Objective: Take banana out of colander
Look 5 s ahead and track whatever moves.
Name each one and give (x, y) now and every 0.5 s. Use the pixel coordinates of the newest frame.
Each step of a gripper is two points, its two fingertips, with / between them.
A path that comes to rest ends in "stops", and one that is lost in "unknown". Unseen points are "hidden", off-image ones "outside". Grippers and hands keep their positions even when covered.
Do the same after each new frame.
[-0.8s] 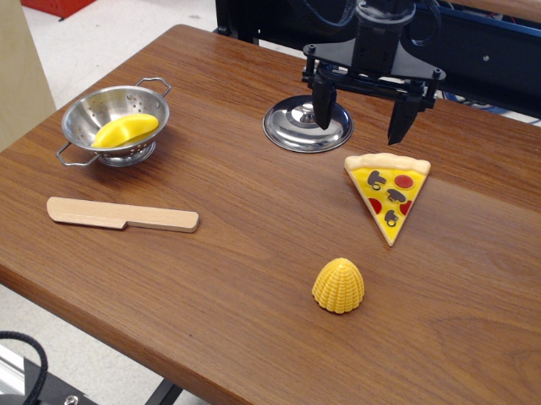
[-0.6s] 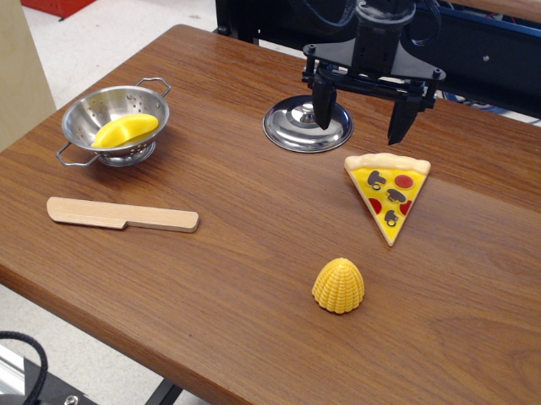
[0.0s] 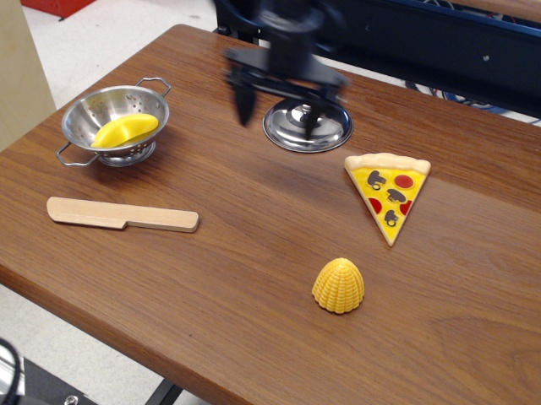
yellow toy banana: (124, 132) (124, 132) (124, 132) (124, 132) (125, 132) (125, 133) (142, 129) (185, 120) (227, 110) (281, 178) (311, 220)
black robot gripper: (244, 125)/(309, 139) (158, 98)/(210, 117) (126, 100)/(174, 121) (94, 102)/(138, 125) (94, 114)/(132, 133) (102, 127)/(132, 142) (123, 132)/(150, 143) (164, 125)/(194, 133) (205, 117)/(238, 123) (261, 186)/(296, 192) (289, 229)/(325, 235)

